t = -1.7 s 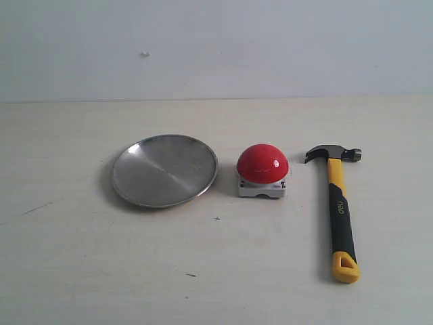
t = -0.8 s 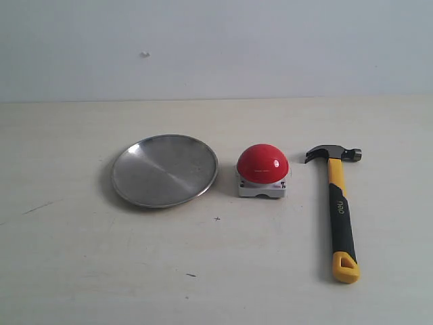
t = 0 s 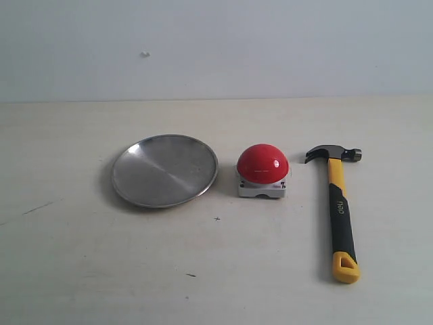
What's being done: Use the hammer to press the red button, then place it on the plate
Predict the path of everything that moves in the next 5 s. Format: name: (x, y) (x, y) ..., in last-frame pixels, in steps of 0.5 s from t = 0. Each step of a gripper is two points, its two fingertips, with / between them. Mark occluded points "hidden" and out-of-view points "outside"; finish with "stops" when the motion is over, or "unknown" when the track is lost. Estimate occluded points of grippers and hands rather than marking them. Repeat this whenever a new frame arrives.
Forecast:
yellow and black claw hammer: (340, 209) (340, 209) (340, 209) (340, 209) (340, 209) (340, 209) (343, 209) (346, 209) (352, 194) (342, 184) (300, 172)
robot's right gripper: outside outside (421, 160)/outside (344, 168)/(371, 173) (325, 163)/(351, 168) (319, 171)/(349, 175) (319, 169)/(347, 172) (324, 170)/(342, 171) (326, 146)/(344, 147) (316, 125)/(333, 127) (288, 85)/(302, 94)

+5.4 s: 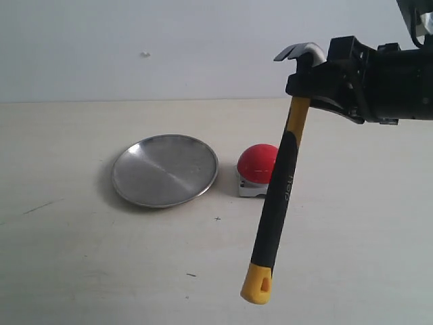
yellow and black claw hammer: (284, 167) (284, 171) (282, 136) (272, 123) (260, 117) (252, 112) (263, 119) (256, 145) (230, 131) (201, 134) (197, 133)
robot's left gripper: outside outside outside outside (55, 128)/(56, 128) (105, 156)/(117, 163) (105, 156)/(117, 164) (106, 157)/(118, 164) (98, 150)/(122, 171) (108, 137)/(131, 160) (143, 162)/(158, 182)
robot's right gripper: (286, 83)/(298, 94) (283, 88)/(295, 96) (286, 67)/(302, 72) (214, 73)/(231, 78) (206, 47)/(223, 55) (249, 47)/(268, 52) (250, 50)/(270, 52) (243, 91)/(262, 92) (242, 64)/(259, 75) (207, 62)/(226, 72) (199, 70)/(218, 78)

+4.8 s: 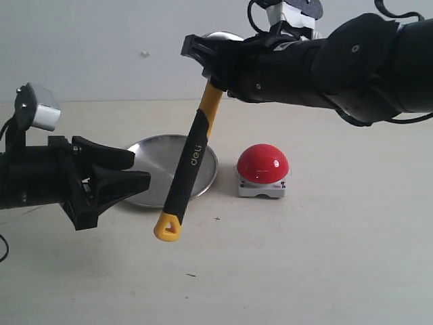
yellow and black claw hammer: (199, 133) (194, 131) (197, 131) (195, 131) (188, 134) (186, 142) (185, 139) (184, 143) stops
robot's left gripper: (135, 160)/(151, 182) (162, 172)/(174, 194) (186, 173)/(201, 195) (174, 173)/(191, 195) (170, 166)/(186, 189) (171, 177)/(188, 198) (171, 182)/(188, 204) (174, 191)/(190, 214) (183, 201)/(196, 222) (183, 198)/(193, 214) (183, 204)/(194, 219)
robot's right gripper: (203, 67)/(223, 76) (201, 66)/(220, 75) (201, 68)/(221, 75) (200, 73)/(220, 80) (197, 76)/(216, 84) (195, 83)/(214, 91) (193, 80)/(213, 89) (191, 83)/(211, 92) stops

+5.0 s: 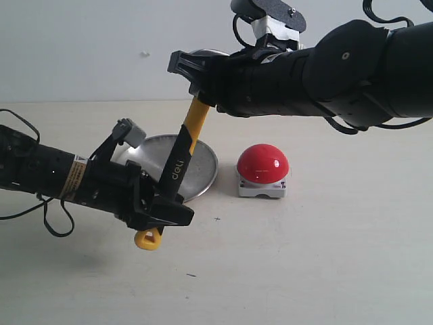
yellow and black claw hammer: (184, 145) (184, 144) (184, 141) (185, 142) (184, 143) (185, 142) (185, 143) (179, 140) (180, 134) (201, 143) (223, 153)
robot's left gripper: (183, 204)/(194, 219) (186, 197)/(195, 208) (190, 193)/(195, 201) (185, 189)/(189, 197) (178, 184)/(183, 190) (178, 182)/(183, 188) (178, 183)/(183, 188) (173, 178)/(179, 181) (173, 168)/(184, 171) (190, 169)/(204, 171) (215, 192)/(234, 196)
robot's right gripper: (190, 85)/(210, 93) (190, 85)/(210, 93) (191, 83)/(211, 91) (182, 84)/(215, 97) (173, 100)/(210, 111) (217, 103)/(223, 103) (353, 118)/(353, 118) (422, 170)/(422, 170) (431, 179)/(431, 179) (420, 191)/(420, 191) (420, 191)/(420, 191)

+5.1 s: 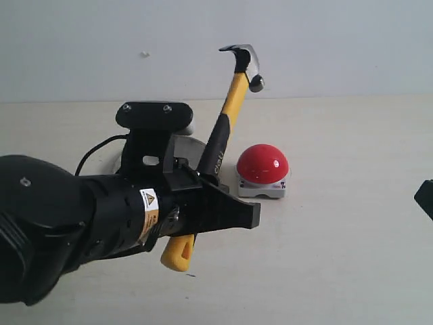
yellow and black claw hammer: (216, 150) (230, 171) (228, 184) (238, 144) (242, 155) (227, 103) (219, 84) (202, 103) (166, 109) (111, 132) (118, 151)
robot's left gripper: (211, 190)/(230, 194) (217, 209)/(237, 215) (214, 220)/(233, 225) (219, 182)/(238, 188) (227, 209)/(244, 216) (219, 123)/(239, 128) (203, 124)/(223, 129) (198, 134)/(218, 140) (178, 152)/(195, 156) (105, 163)/(121, 163) (103, 202)/(119, 205)

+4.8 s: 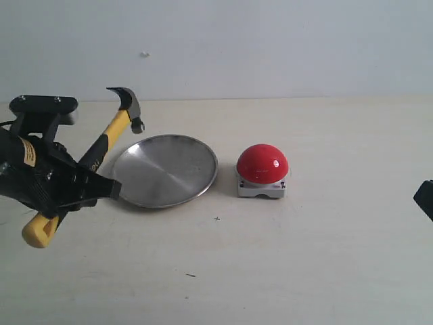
yellow and black claw hammer: (93, 161) (156, 137) (146, 143) (140, 147) (148, 141) (156, 135) (153, 144) (147, 156) (153, 159) (163, 160) (169, 165)
robot's left gripper: (81, 196)/(98, 198) (151, 174)/(164, 174) (155, 170)/(167, 167) (144, 182)/(155, 179) (162, 173)/(173, 168) (169, 156)/(177, 147) (160, 170)/(169, 162) (157, 188)/(166, 180) (157, 188)/(166, 180) (167, 187)/(182, 171) (163, 195)/(177, 178)

